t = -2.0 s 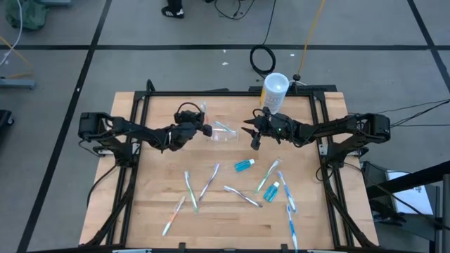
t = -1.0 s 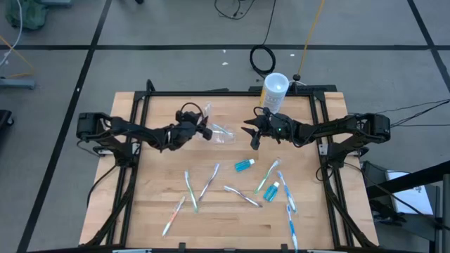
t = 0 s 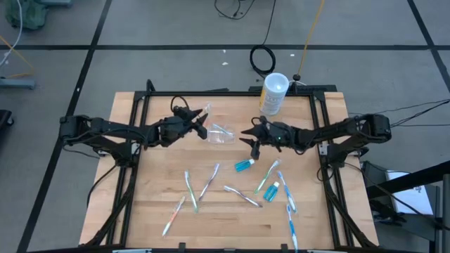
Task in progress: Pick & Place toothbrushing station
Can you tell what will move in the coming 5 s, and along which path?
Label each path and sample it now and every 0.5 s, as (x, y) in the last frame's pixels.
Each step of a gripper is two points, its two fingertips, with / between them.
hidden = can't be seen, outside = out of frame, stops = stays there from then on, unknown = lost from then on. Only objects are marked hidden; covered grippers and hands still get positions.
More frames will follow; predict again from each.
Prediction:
green and white toothbrush: (268, 176) (268, 176) (268, 176) (268, 176) (268, 175) (268, 175) (267, 174) (263, 175) stops
robot's left gripper: (203, 110)/(208, 114) (206, 111)/(211, 115) (207, 112)/(211, 117) (207, 113)/(211, 117) (208, 118)/(212, 123) stops
robot's right gripper: (239, 138)/(240, 133) (235, 158)/(235, 152) (238, 171)/(238, 165) (257, 176)/(260, 172) (266, 175)/(270, 172) (272, 177)/(276, 174) (268, 170)/(271, 168) (269, 167)/(269, 167) (262, 170)/(262, 170) (265, 168)/(264, 164) (266, 168)/(265, 160)

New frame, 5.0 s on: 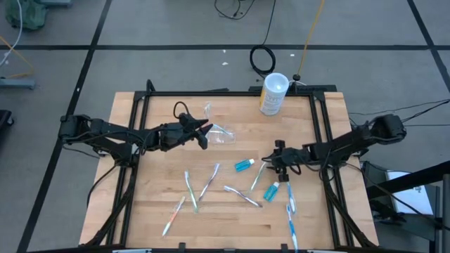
green and white toothbrush: (259, 176) (255, 173) (251, 171) (247, 170) (240, 172) (239, 173) (237, 166) (237, 162) (238, 159) (237, 151) (236, 143)
robot's left gripper: (209, 121)/(213, 125) (209, 120)/(213, 125) (209, 121)/(213, 125) (215, 128)/(217, 132) (227, 156)/(228, 161) (236, 165)/(237, 170) (234, 165)/(236, 170) (235, 165)/(235, 167) (235, 162)/(235, 162) (235, 148)/(235, 149) (236, 142)/(236, 143)
robot's right gripper: (266, 168)/(265, 160) (267, 168)/(266, 163) (264, 166)/(263, 164) (257, 163)/(257, 162) (252, 159)/(252, 158) (249, 160)/(249, 159) (247, 154)/(247, 153) (247, 154)/(247, 153) (248, 154)/(247, 151) (248, 148)/(248, 143) (247, 136)/(249, 132)

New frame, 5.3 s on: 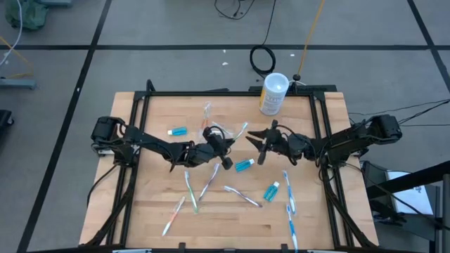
green and white toothbrush: (236, 138) (236, 137) (237, 135) (238, 135) (238, 136) (237, 137) (235, 135) (232, 130) (230, 128) (227, 126) (226, 126)
robot's left gripper: (234, 140)/(234, 141) (236, 140)/(236, 140) (237, 138)/(238, 139) (237, 139)/(237, 140) (236, 138)/(237, 139) (235, 139)/(236, 141) (230, 136)/(235, 145) (221, 120)/(226, 128) (222, 119)/(220, 126) (223, 124)/(220, 132) (222, 121)/(221, 131)
robot's right gripper: (246, 137)/(247, 133) (244, 140)/(246, 135) (239, 137)/(242, 130) (237, 133)/(240, 127) (238, 131)/(238, 131) (238, 133)/(238, 132) (238, 132)/(238, 132) (229, 120)/(230, 119) stops

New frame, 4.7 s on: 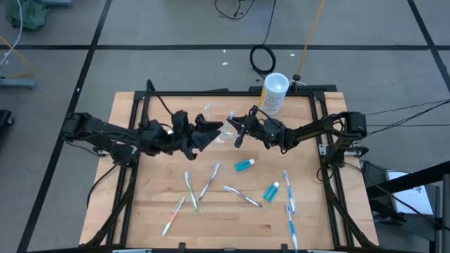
robot's left gripper: (223, 124)/(220, 132) (223, 118)/(223, 129) (226, 114)/(227, 123) (216, 104)/(218, 114) (193, 116)/(198, 125) (180, 130)/(186, 138) (169, 129)/(176, 134) (168, 126)/(175, 129) (171, 135)/(176, 139) (174, 138)/(179, 142) (172, 134)/(176, 138)
robot's right gripper: (228, 118)/(228, 117) (228, 121)/(228, 120) (228, 122)/(229, 121) (231, 125)/(232, 124) (234, 131)/(236, 125) (252, 136)/(254, 130) stops

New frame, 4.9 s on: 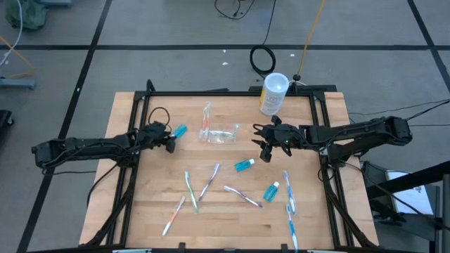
small blue mouthwash bottle: (179, 132) (185, 127) (192, 122) (203, 129) (209, 145) (216, 138) (220, 131) hidden hidden hidden hidden
robot's left gripper: (171, 134)/(177, 138) (174, 134)/(176, 136) (188, 128)/(188, 131) (197, 131)/(198, 135) (202, 143)/(202, 148) (207, 137)/(207, 141) (215, 123)/(213, 126) (208, 126)/(205, 129) (212, 121)/(209, 123) stops

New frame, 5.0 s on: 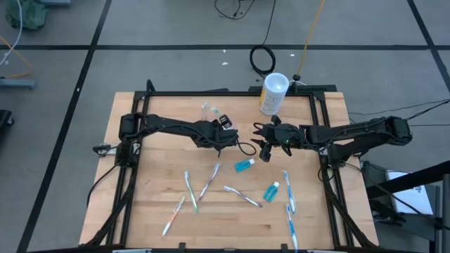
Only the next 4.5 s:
robot's left gripper: (214, 124)/(211, 126) (217, 123)/(215, 126) (222, 121)/(215, 125) (226, 117)/(219, 122) (223, 114)/(221, 123) (197, 110)/(201, 120) (208, 134)/(211, 144) (213, 166)/(214, 175) stops
robot's right gripper: (251, 138)/(253, 133) (251, 138)/(253, 133) (251, 138)/(253, 132) (251, 138)/(253, 132) (249, 138)/(251, 132) (248, 143)/(249, 137) (249, 159)/(248, 152) (249, 159)/(248, 152) (249, 159)/(248, 153) (254, 163)/(253, 157)

